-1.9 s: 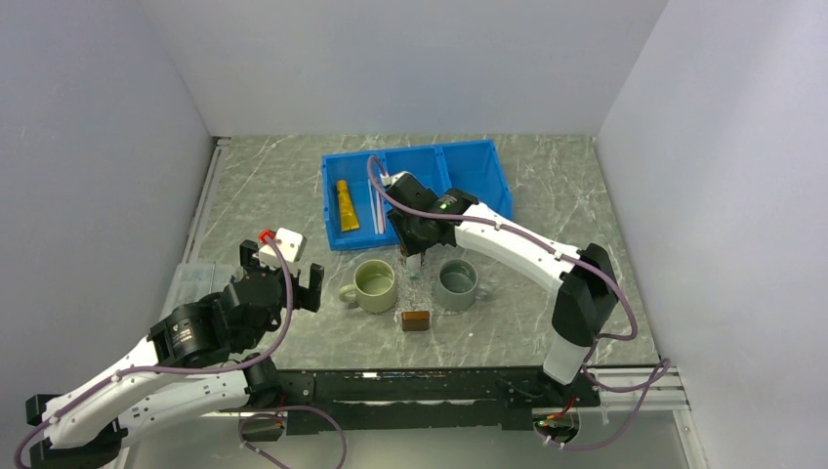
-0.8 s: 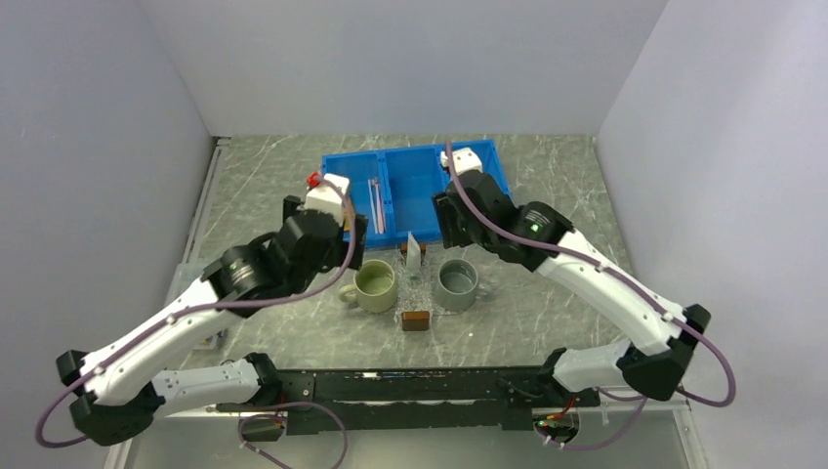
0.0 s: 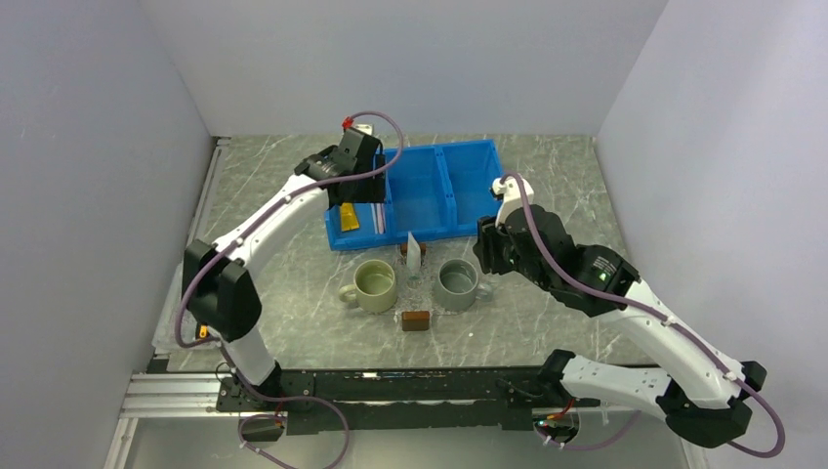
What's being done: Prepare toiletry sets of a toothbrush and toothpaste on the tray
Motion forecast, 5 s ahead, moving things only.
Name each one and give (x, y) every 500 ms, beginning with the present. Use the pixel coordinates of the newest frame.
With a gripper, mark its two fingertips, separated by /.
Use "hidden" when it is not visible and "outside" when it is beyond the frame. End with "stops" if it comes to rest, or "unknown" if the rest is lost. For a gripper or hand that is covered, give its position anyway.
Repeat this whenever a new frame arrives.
light blue toothbrush: (374, 206) (374, 206) (374, 206) (376, 206) (378, 206) (371, 207) (368, 207) (365, 198) (366, 188) (374, 207) (381, 262)
robot's left gripper: (347, 195)/(376, 195) (347, 198)/(364, 195) (358, 207)/(374, 203) (360, 211)/(377, 207) (364, 213)/(382, 210) (365, 215)/(377, 214) (368, 215)/(371, 215) (365, 203)/(368, 203) (366, 185)/(369, 185) (373, 208)/(376, 208) (375, 271)/(376, 273)
robot's right gripper: (476, 247)/(491, 242) (480, 251)/(496, 246) (479, 256)/(494, 250) (479, 258)/(494, 253) (479, 259)/(494, 253) (480, 259)/(495, 253) (480, 259)/(495, 253) (477, 260)/(492, 255) (469, 255)/(484, 249) (455, 255)/(468, 248) (441, 261)/(452, 250)

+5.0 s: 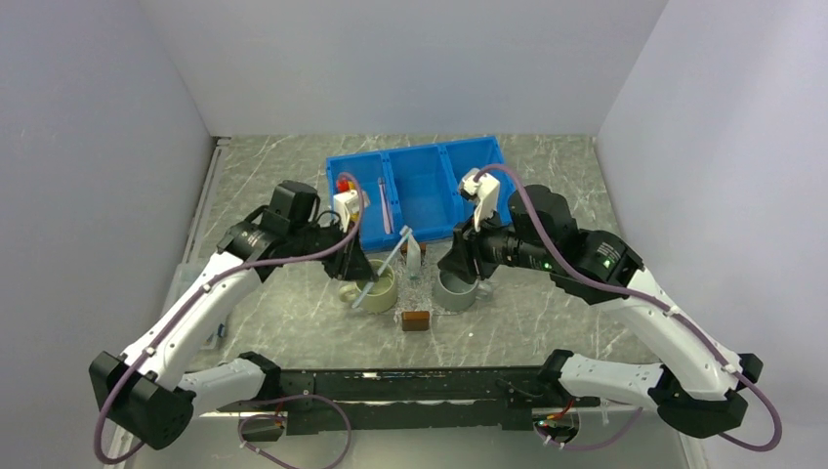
light blue toothbrush: (382, 268) (387, 296) (387, 306) (387, 307) (387, 307) (388, 306) (402, 288) (417, 274) (418, 260) stops
robot's left gripper: (376, 276)/(377, 277) (378, 304)/(379, 306) (378, 315)/(379, 317) (379, 317)/(379, 319) (380, 317)/(379, 319) (380, 317)/(380, 319) (371, 280)/(381, 300) (327, 259)/(355, 282) (310, 259)/(343, 278) (303, 258)/(338, 275) (303, 258)/(338, 276)
robot's right gripper: (439, 263)/(450, 251) (433, 274)/(442, 259) (427, 275)/(434, 261) (415, 277)/(417, 263) (413, 279)/(414, 272) (412, 275)/(412, 274) (419, 265)/(419, 264) (430, 251)/(430, 250) (423, 237)/(424, 237) (419, 240)/(420, 239) (417, 250)/(418, 249)

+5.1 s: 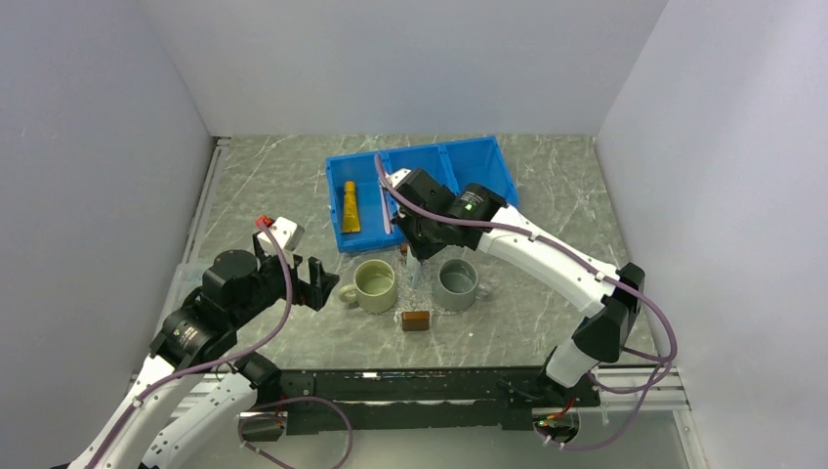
robot's right gripper: (416, 251)/(418, 251) (416, 254)/(416, 254) (415, 254)/(416, 253) (414, 253)/(415, 252) (414, 253)/(415, 252) (412, 254)/(413, 254) (420, 261)/(421, 261) (424, 264)/(424, 264) (425, 268)/(429, 266) (426, 272)/(434, 268) (423, 269)/(436, 261)

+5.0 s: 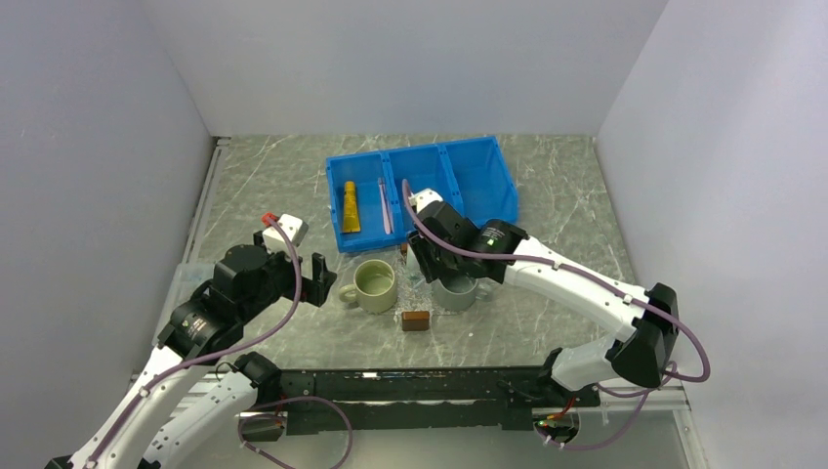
robot's left gripper: (299, 259)/(335, 274) (303, 260)/(340, 273) (324, 235)/(362, 242) (347, 216)/(378, 216) (362, 221)/(387, 216) (364, 221)/(388, 215) (364, 218)/(389, 211) (361, 216)/(387, 211) (362, 216)/(388, 211) (370, 216)/(382, 213) (385, 216)/(385, 216)
robot's right gripper: (423, 269)/(436, 262) (419, 248)/(435, 240) (445, 241)/(462, 233) (466, 248)/(483, 240) (474, 255)/(491, 247) (476, 258)/(492, 250) (475, 259)/(492, 251) (475, 261)/(491, 254) stops

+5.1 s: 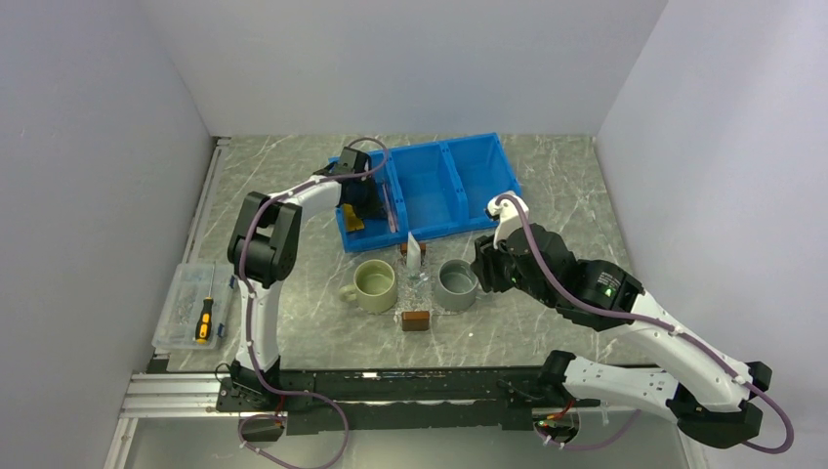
pink toothbrush: (389, 206) (389, 206) (392, 205) (394, 205) (395, 205) (395, 205) (395, 205) (392, 205) (380, 209) (371, 211) (371, 211)
robot's left gripper: (386, 217)/(386, 217) (390, 204)/(390, 204) (396, 209)/(396, 209) (392, 213)/(392, 213) (383, 209)/(383, 209) (391, 196)/(391, 196) (394, 193)/(394, 193) (393, 200)/(393, 200) (380, 204)/(380, 204) (367, 202)/(371, 200) (365, 194)/(375, 192)
robot's right gripper: (473, 265)/(488, 258) (467, 266)/(482, 259) (467, 268)/(481, 261) (467, 269)/(481, 261) (464, 269)/(478, 262) (463, 269)/(478, 262) (463, 270)/(478, 263) stops

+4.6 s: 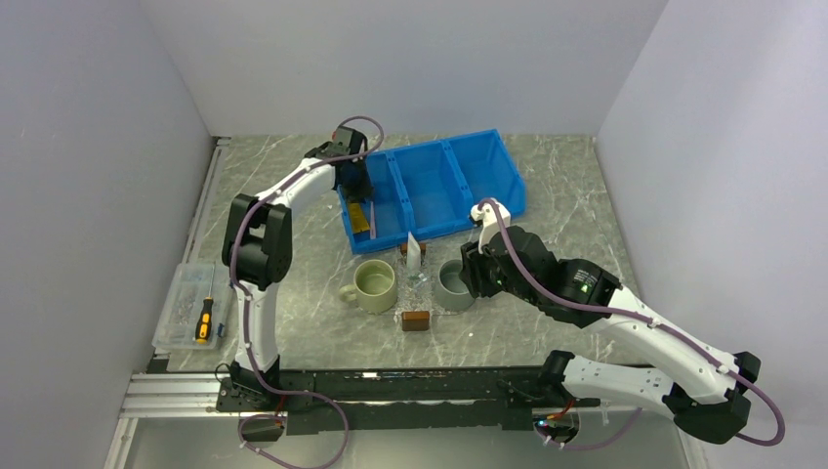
pink toothbrush: (371, 211) (371, 211) (371, 211) (371, 211) (371, 209) (371, 199) (364, 219) (362, 257) (365, 300) (369, 316) (369, 317)
robot's left gripper: (365, 201)/(372, 199) (366, 196)/(376, 194) (368, 208)/(377, 206) (370, 210)/(374, 210) (373, 210)/(373, 210) (373, 173)/(373, 173) (369, 191)/(369, 191) (365, 253)/(365, 253) (367, 298)/(367, 298) (370, 313)/(370, 313) (371, 316)/(371, 316)
robot's right gripper: (461, 274)/(474, 267) (461, 275)/(474, 268) (461, 276)/(474, 269) (460, 276)/(473, 269) (459, 276)/(473, 269) (457, 274)/(470, 267) (444, 269)/(457, 260) (430, 266)/(443, 254) (401, 277)/(414, 259) (394, 298)/(398, 275) (388, 297)/(389, 283)

